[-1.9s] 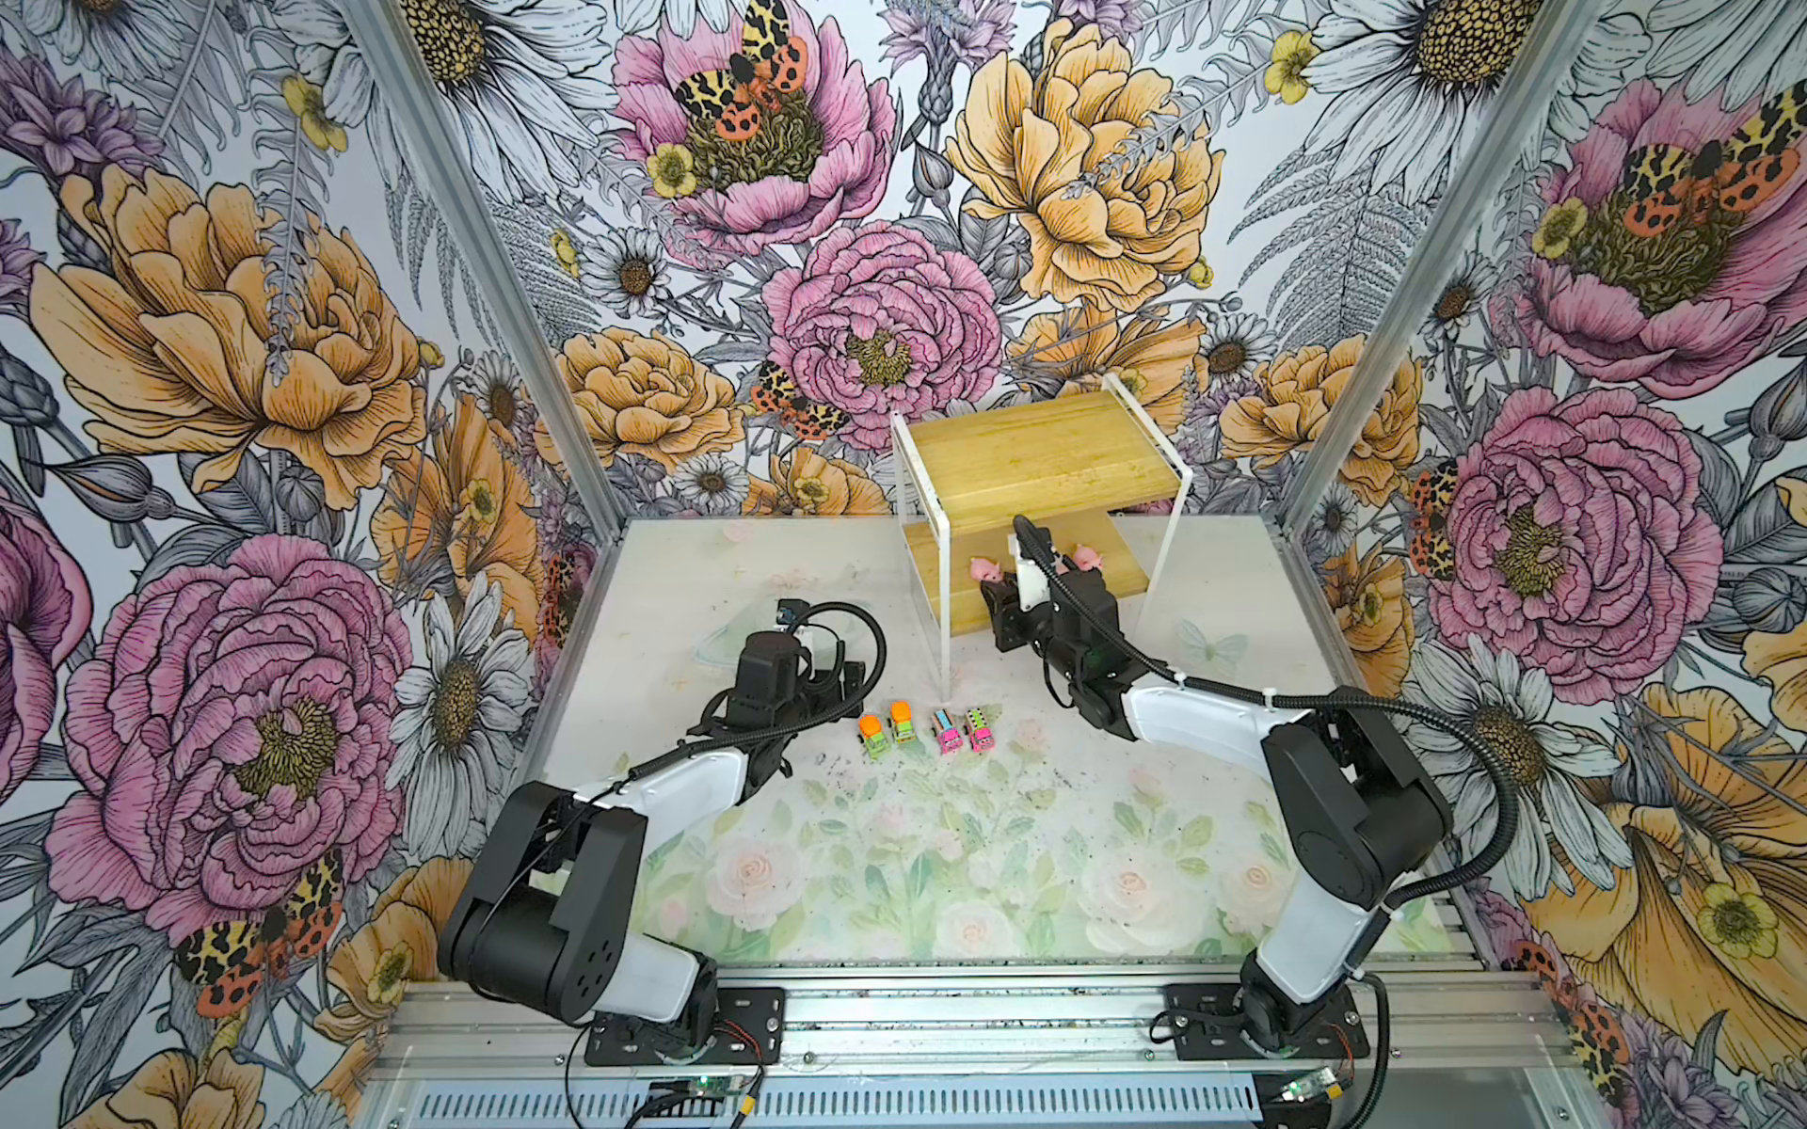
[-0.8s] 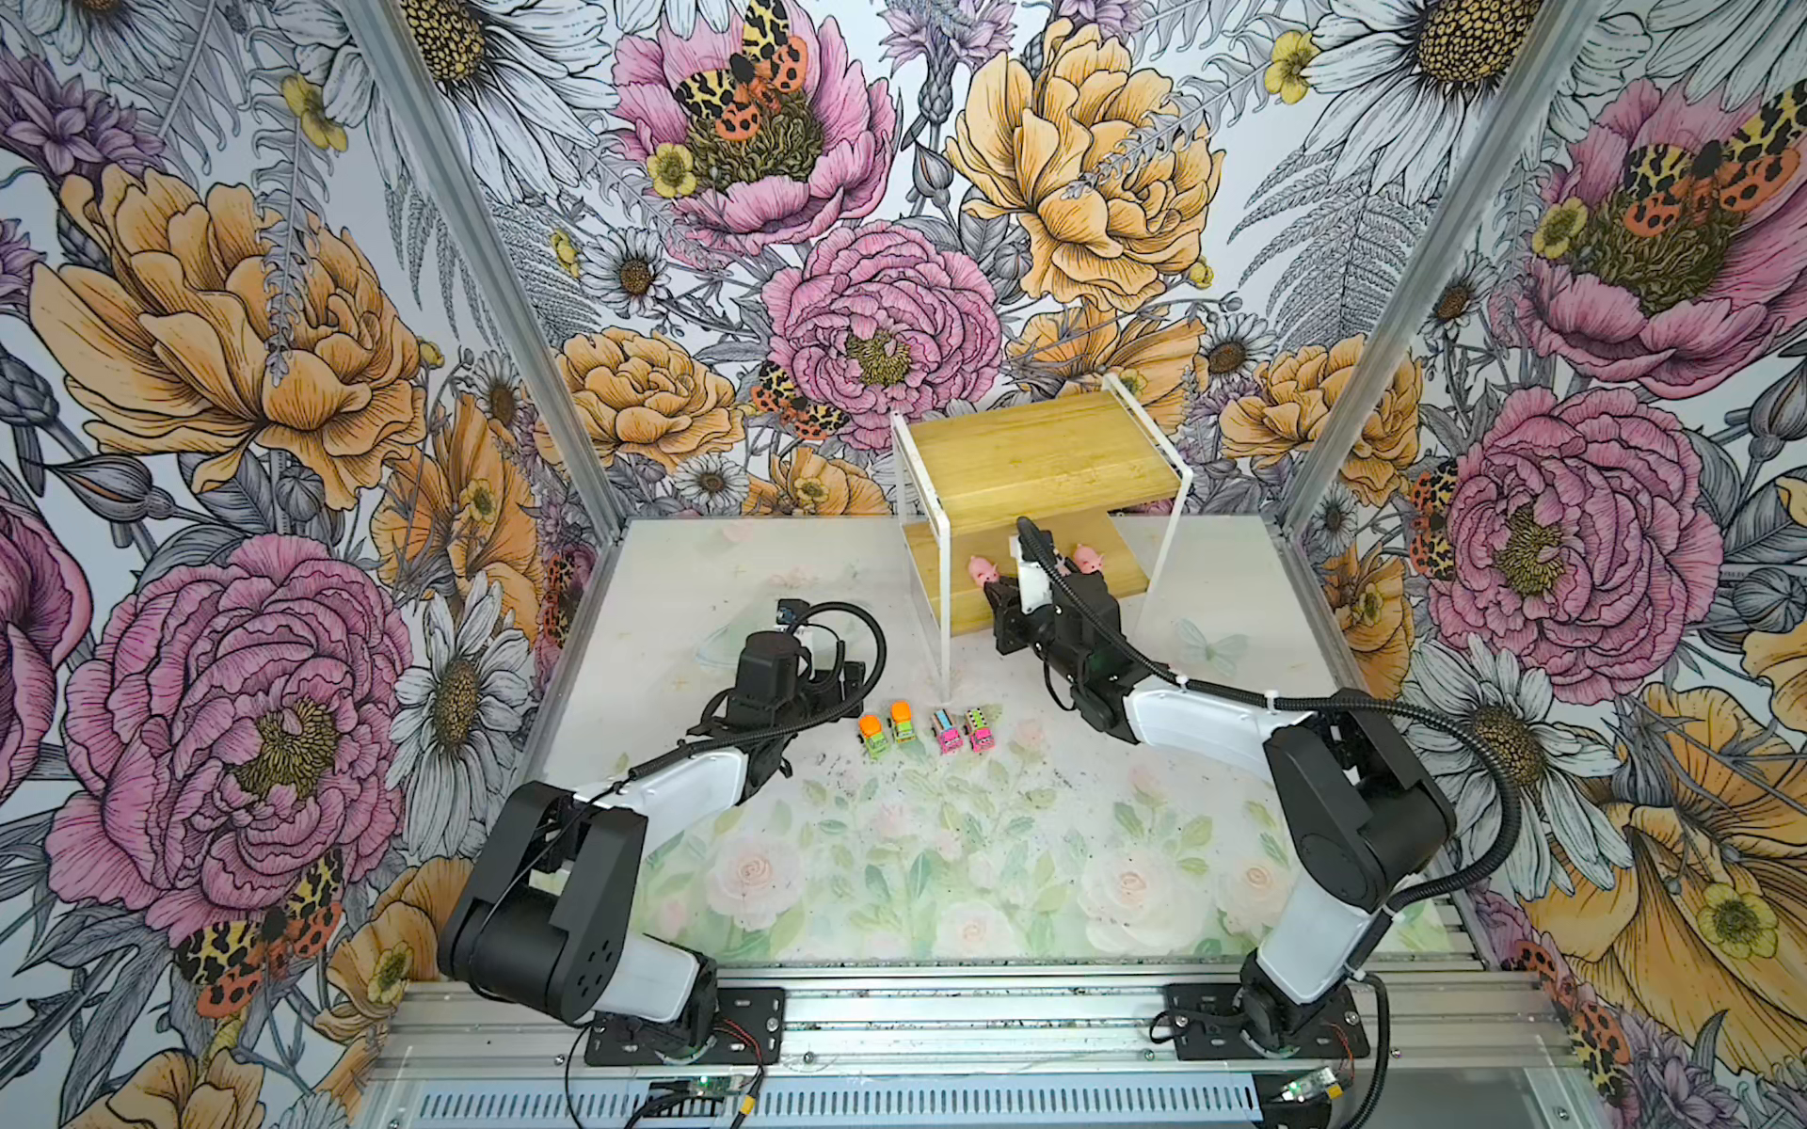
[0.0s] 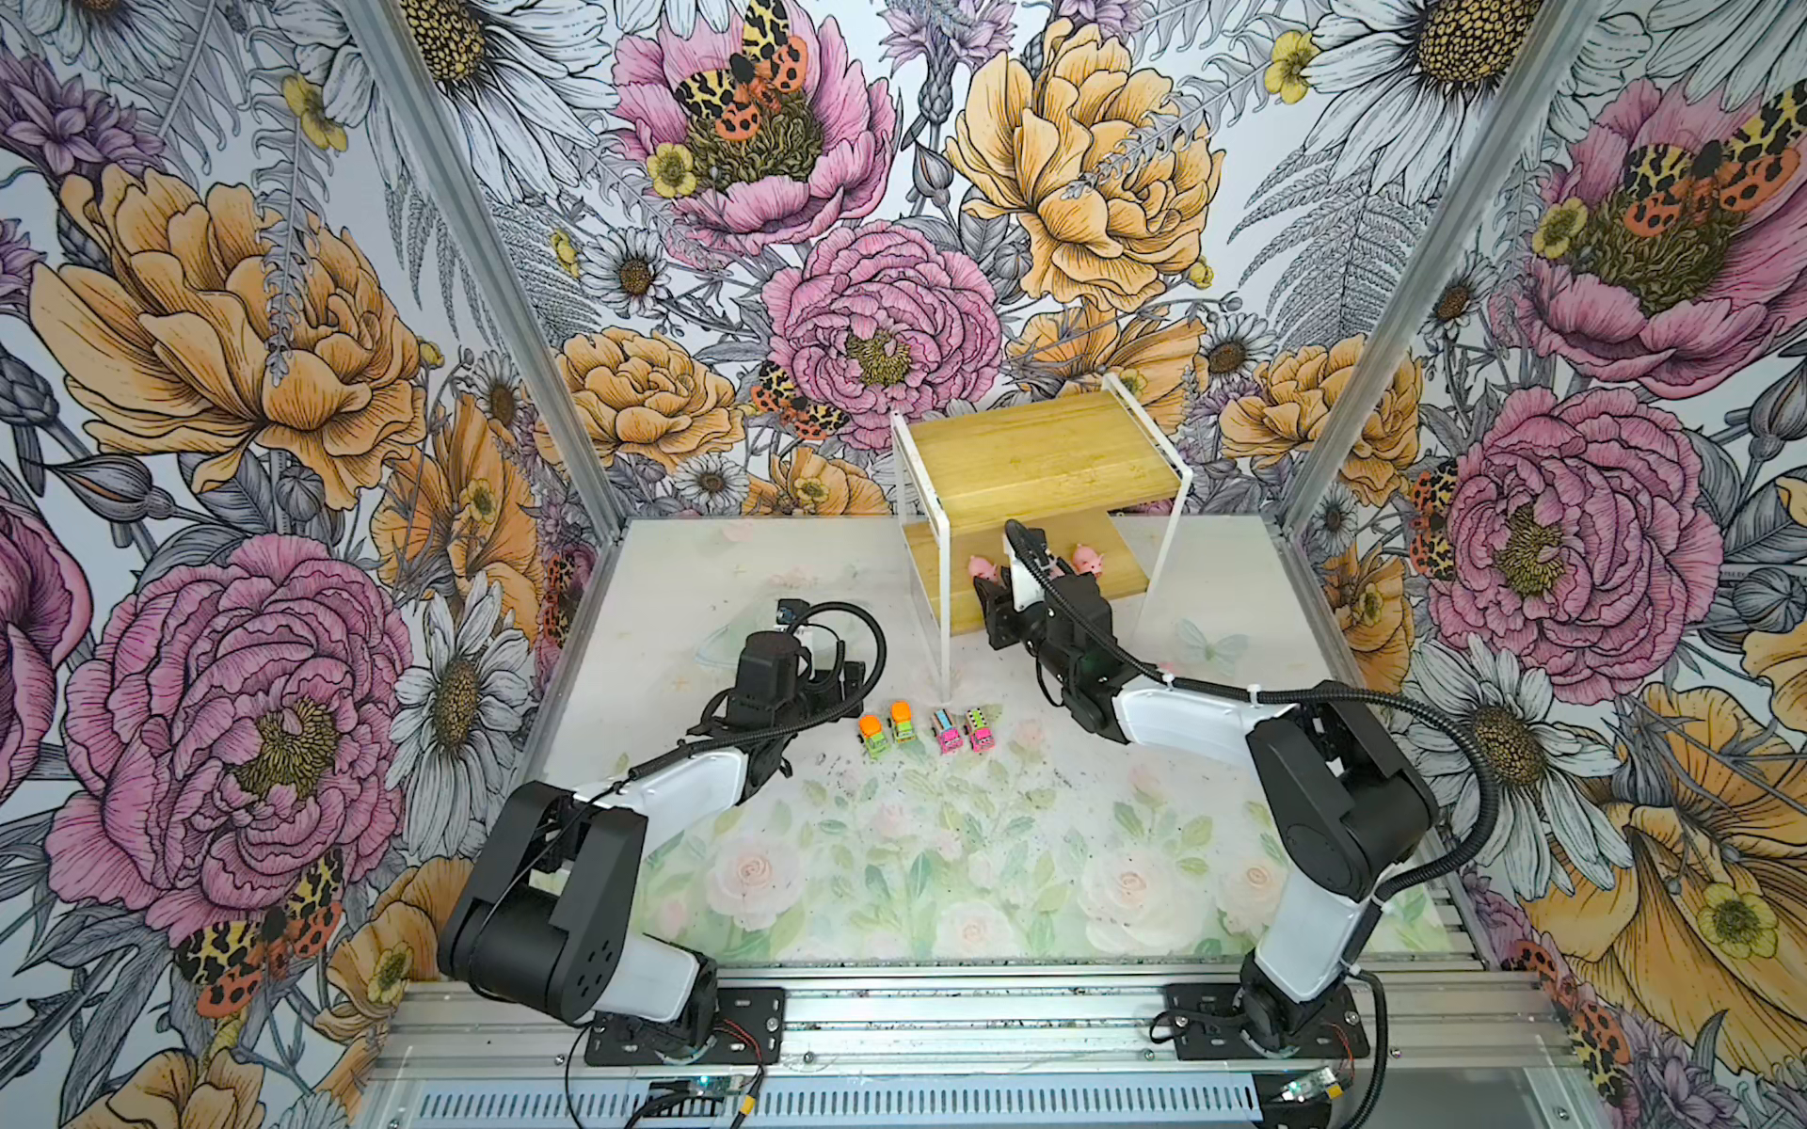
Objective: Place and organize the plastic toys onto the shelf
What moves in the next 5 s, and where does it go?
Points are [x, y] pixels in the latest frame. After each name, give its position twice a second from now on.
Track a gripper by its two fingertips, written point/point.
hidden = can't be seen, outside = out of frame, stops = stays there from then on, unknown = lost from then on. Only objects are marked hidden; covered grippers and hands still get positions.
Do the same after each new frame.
robot's right gripper: [977, 580]/[1002, 573] [979, 577]/[995, 572] [983, 581]/[996, 577] [990, 588]/[1003, 584] [1031, 622]/[1059, 613] [1231, 654]/[1267, 677] [1181, 669]/[1216, 693] [1166, 677]/[1199, 697] [1160, 672]/[1191, 690] stops

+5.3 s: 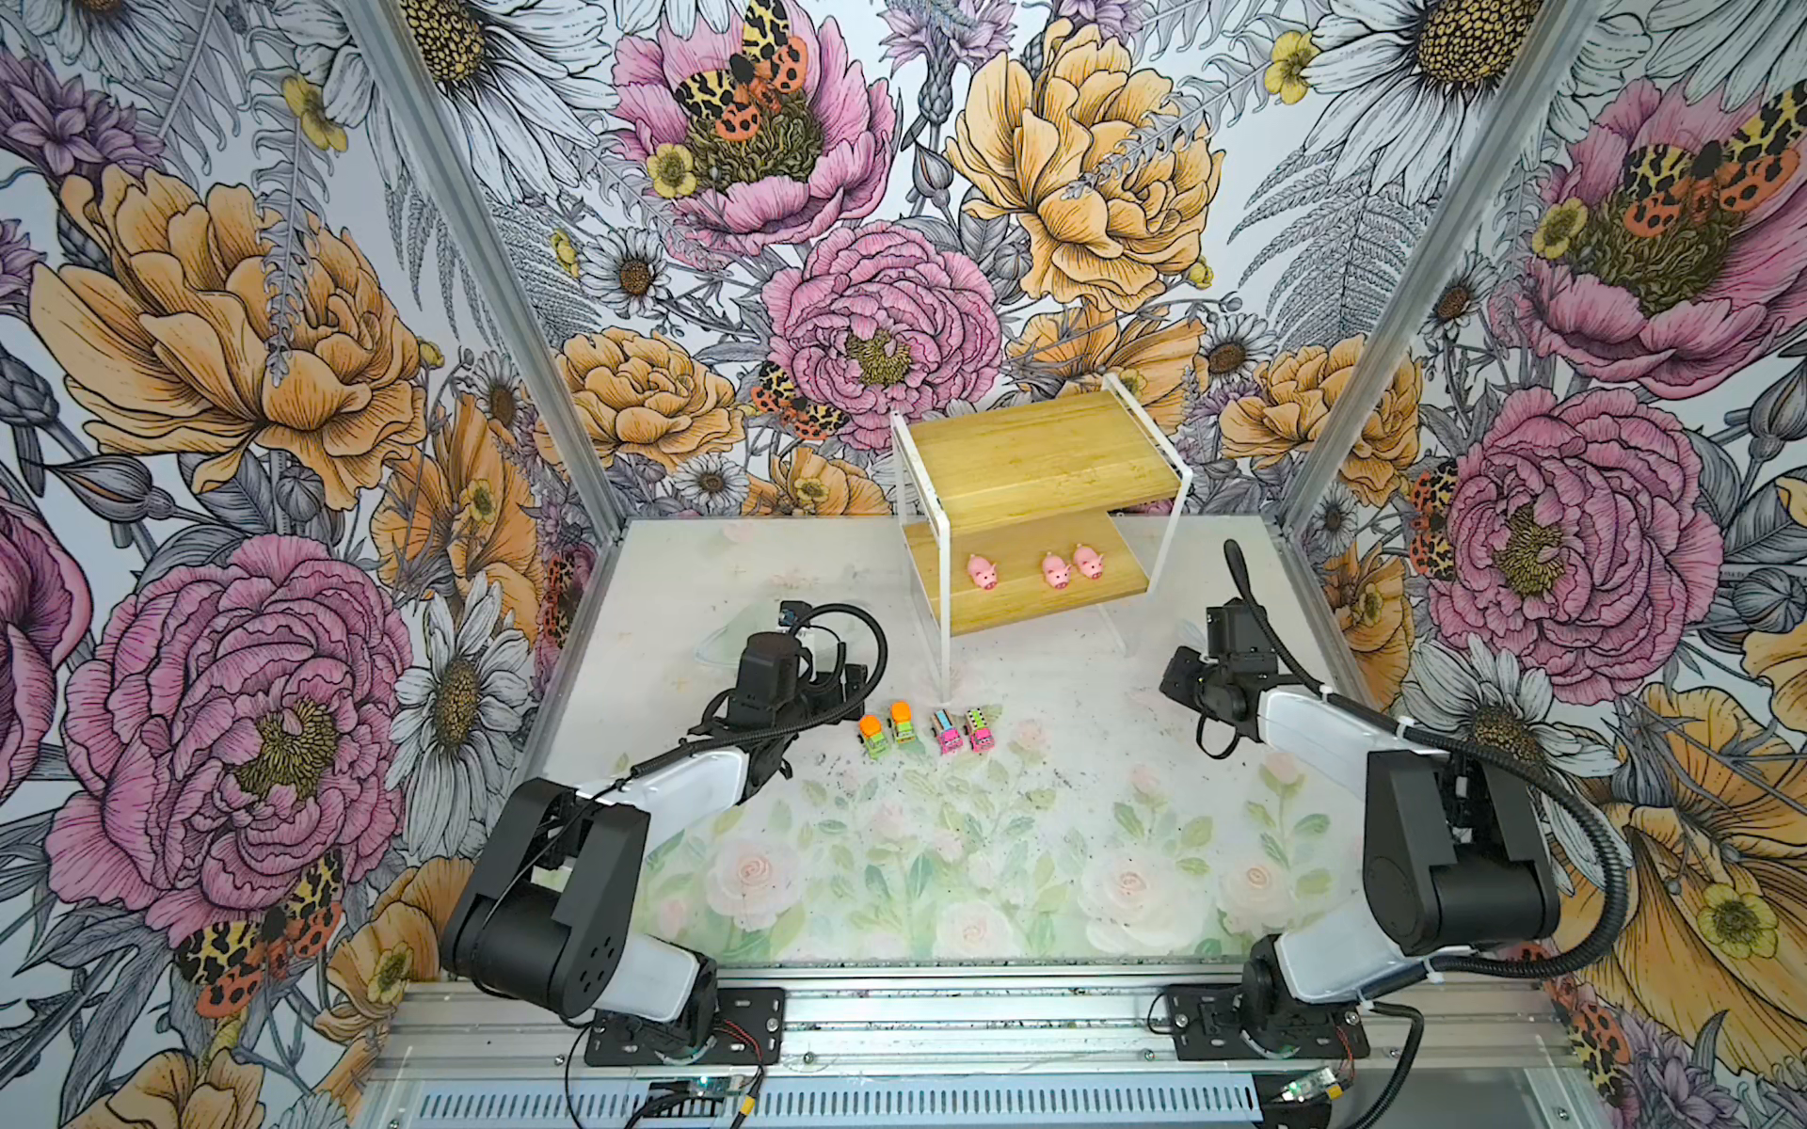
pink toy pig: hidden [1104, 646] [1024, 619] [975, 597] [967, 592] [962, 588] stops
robot's right gripper: [1173, 675]/[1189, 683] [1094, 640]/[1109, 641] [1008, 625]/[1022, 621] [970, 604]/[984, 599] [961, 602]/[975, 597] [960, 588]/[974, 585] [952, 592]/[966, 589] stops

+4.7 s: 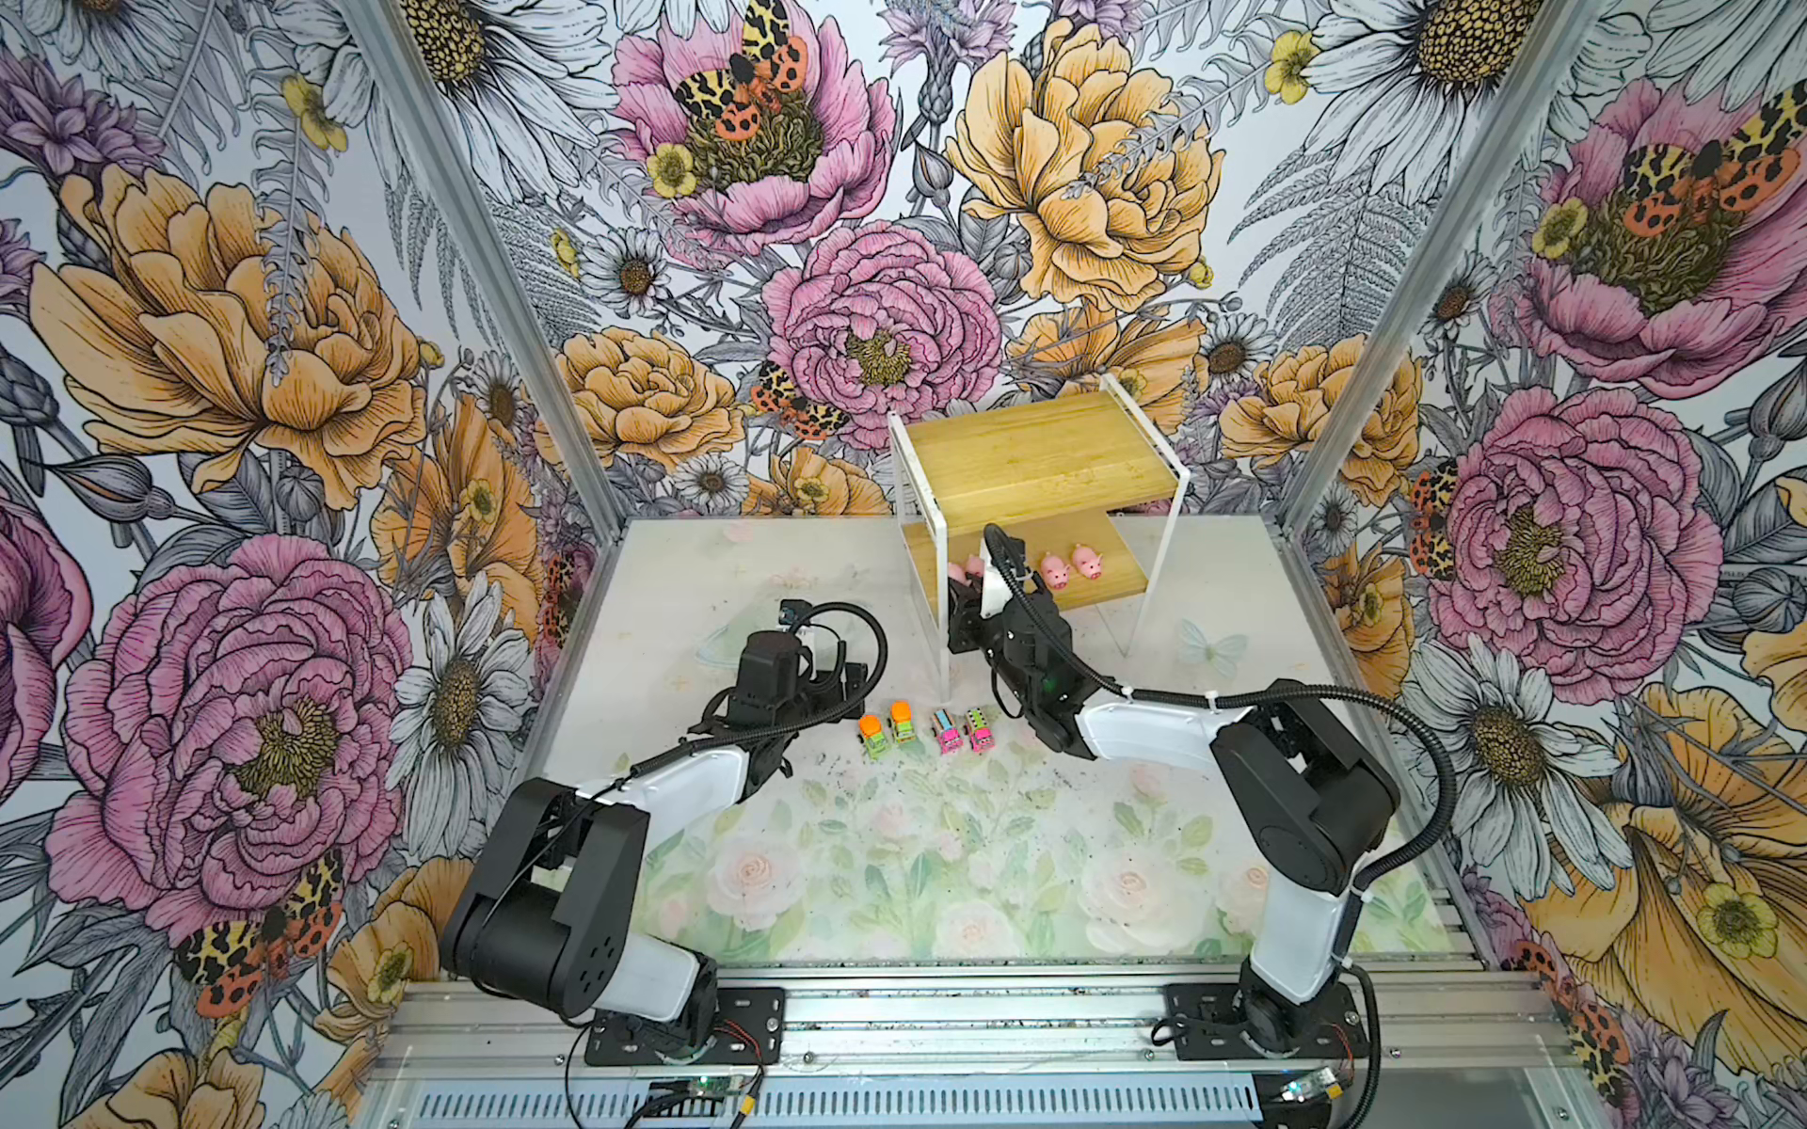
robot's right gripper: [944, 581]/[963, 579] [942, 583]/[958, 580] [940, 586]/[957, 582] [940, 592]/[957, 588] [940, 595]/[957, 590] [938, 596]/[960, 590] [939, 598]/[964, 591] [950, 623]/[977, 613] [988, 715]/[1019, 700] [982, 732]/[1013, 718] [966, 718]/[996, 706]

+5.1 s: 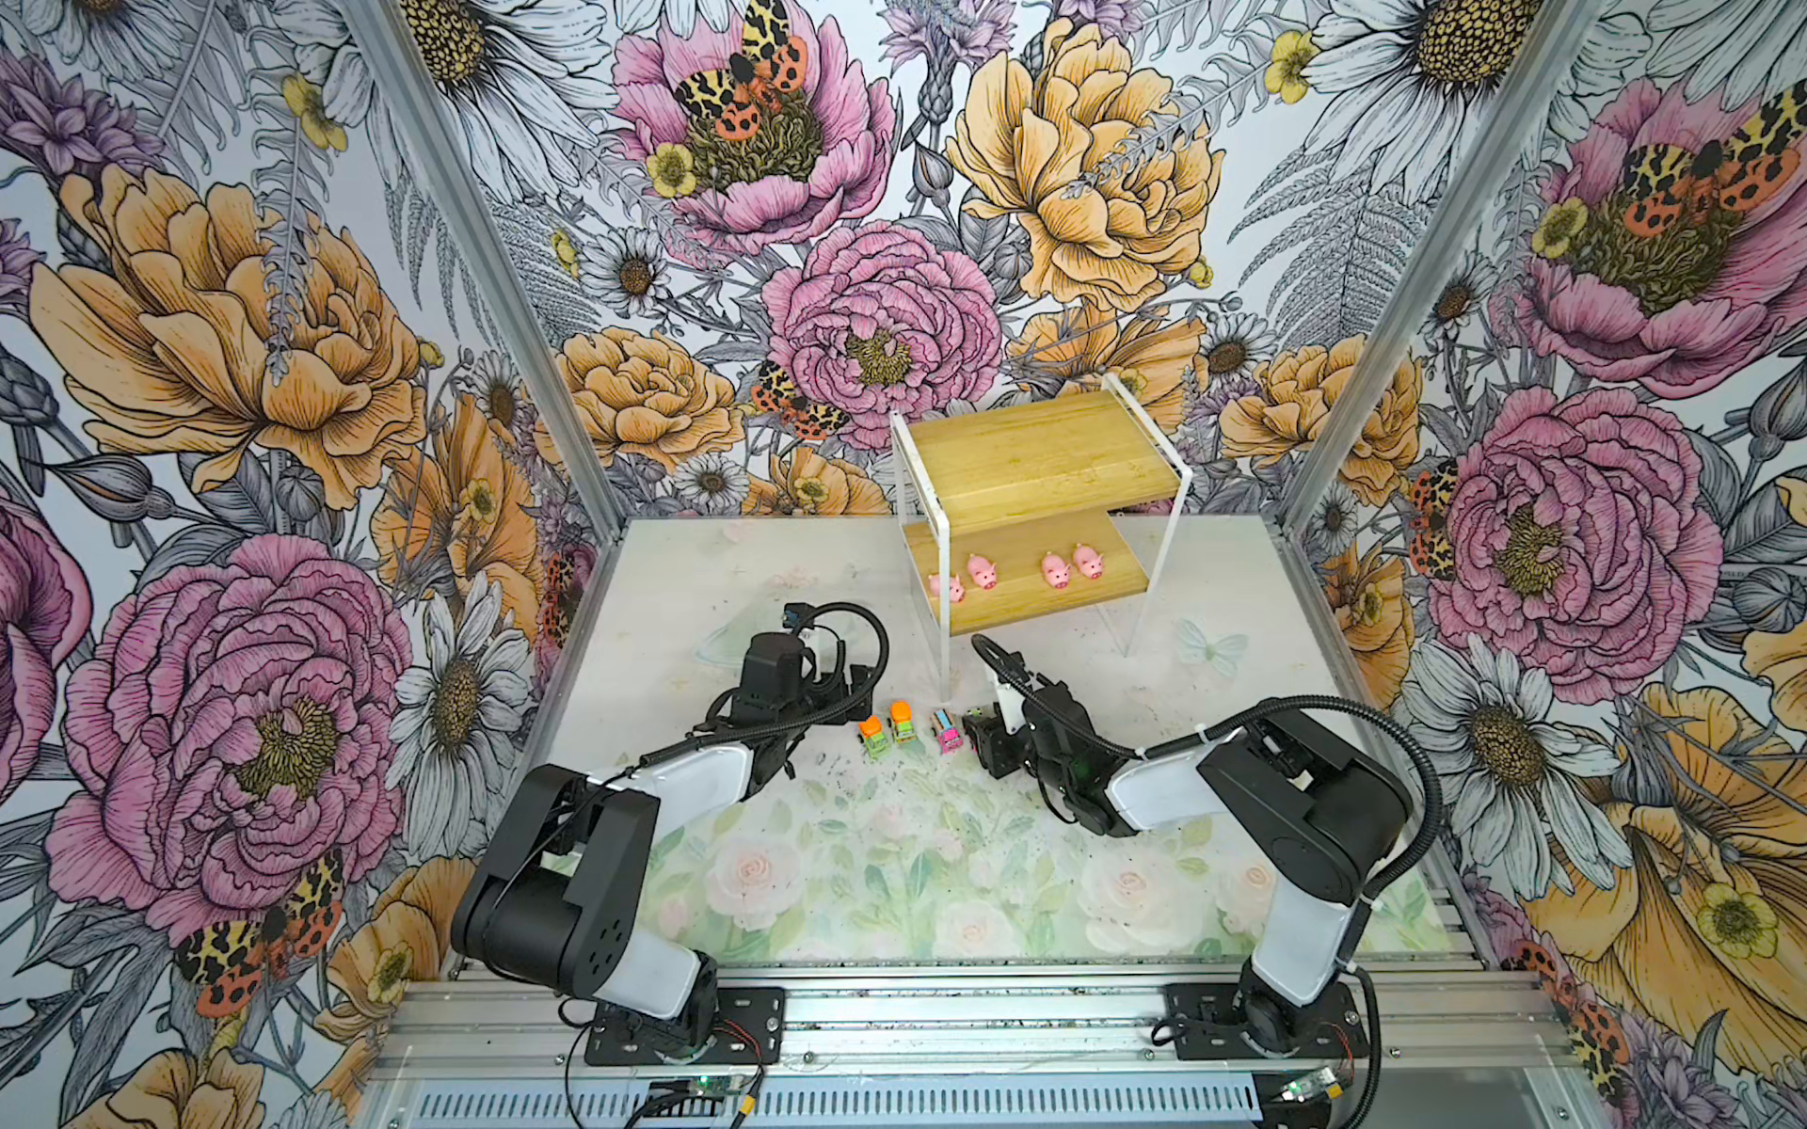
pink and green toy truck: [980, 728] [980, 723] [1026, 676] [1117, 529] [1139, 445] [1118, 447] stops
robot's right gripper: [967, 720]/[996, 708] [971, 723]/[987, 717] [996, 709]/[1012, 703] [1123, 521]/[1145, 518] [1115, 433]/[1136, 433] [1112, 437]/[1133, 436] [1100, 452]/[1119, 449] [1091, 456]/[1122, 451] [1126, 466]/[1172, 455] [1015, 697]/[1048, 678] [953, 738]/[984, 723]

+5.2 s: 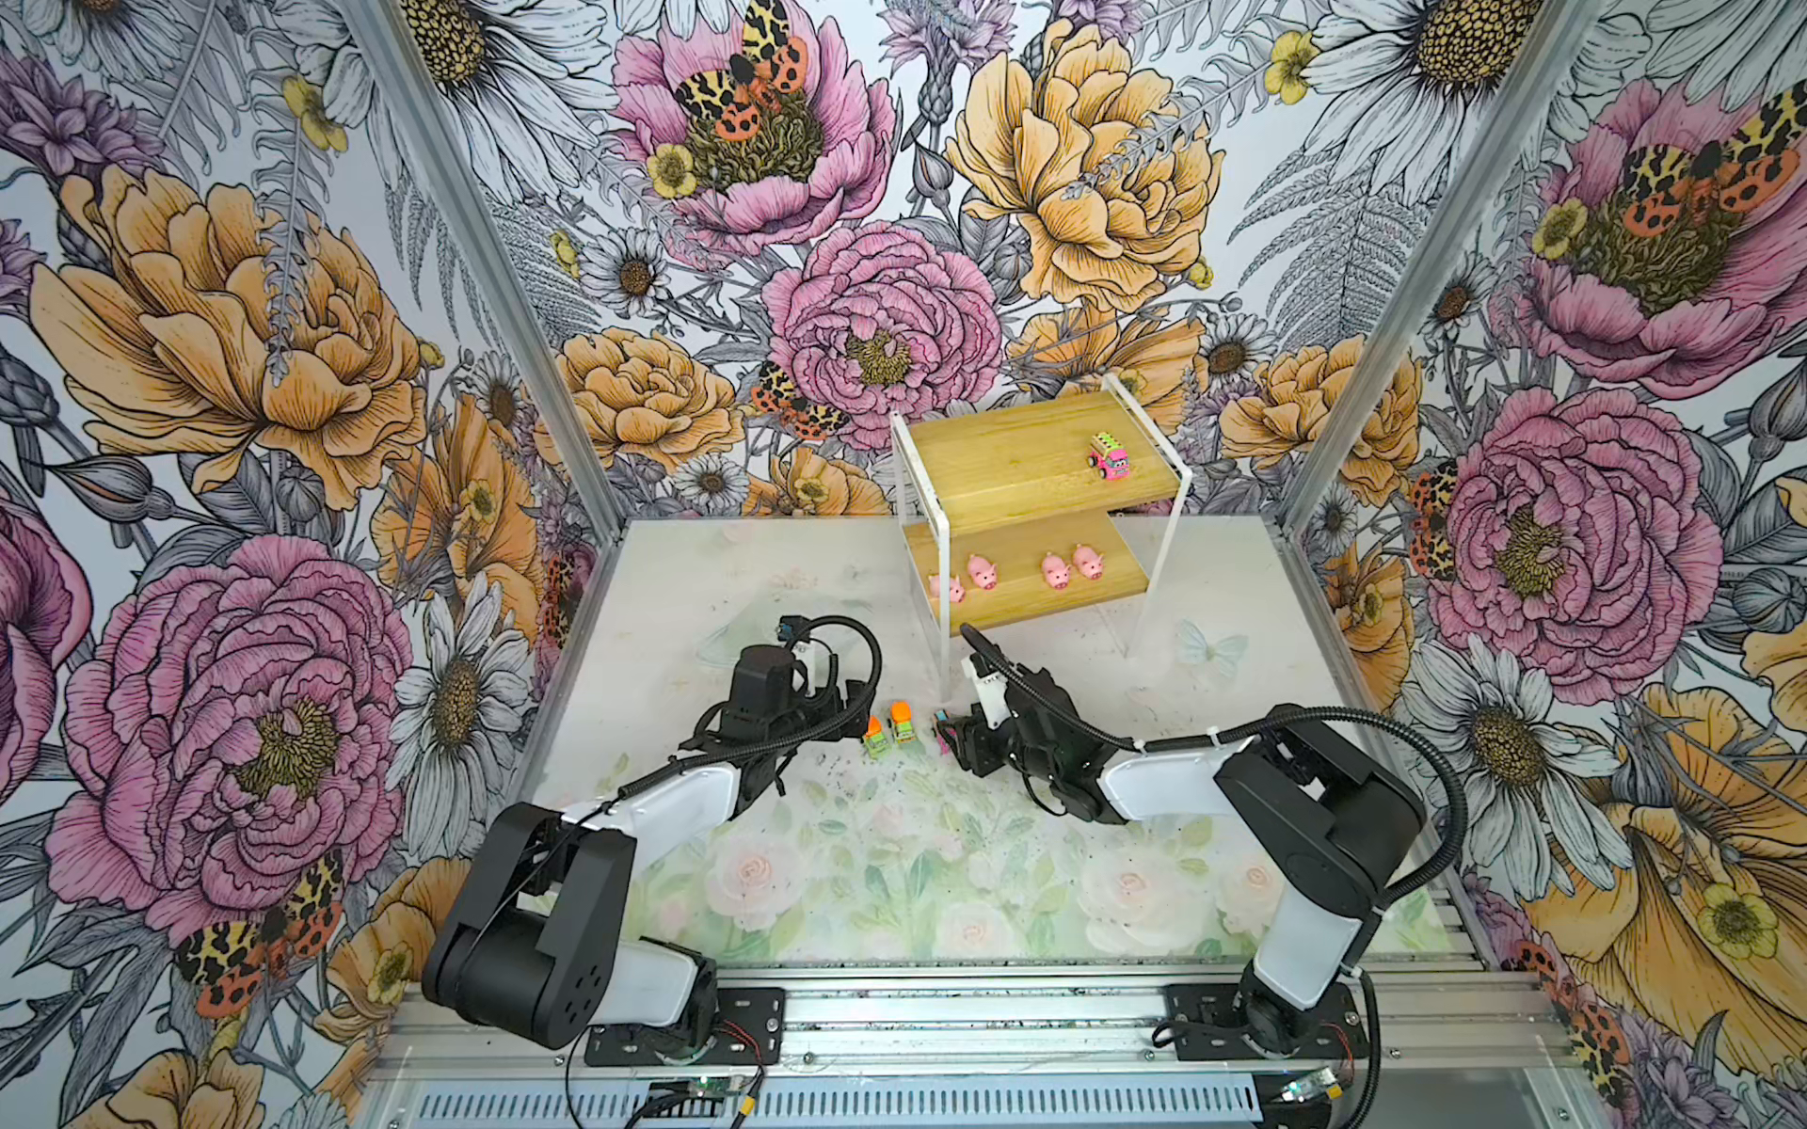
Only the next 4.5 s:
pink and blue toy truck: [943, 731] [943, 731] [969, 695] [994, 659] [1070, 492] [1074, 451] [1066, 459] stops
robot's right gripper: [939, 726]/[971, 711] [929, 733]/[958, 719] [939, 735]/[953, 728] [963, 696]/[979, 686] [1064, 475]/[1085, 470] [1058, 454]/[1078, 451] [1049, 462]/[1069, 458] [1045, 462]/[1077, 455] [1041, 469]/[1085, 457] [1030, 565]/[1073, 544]

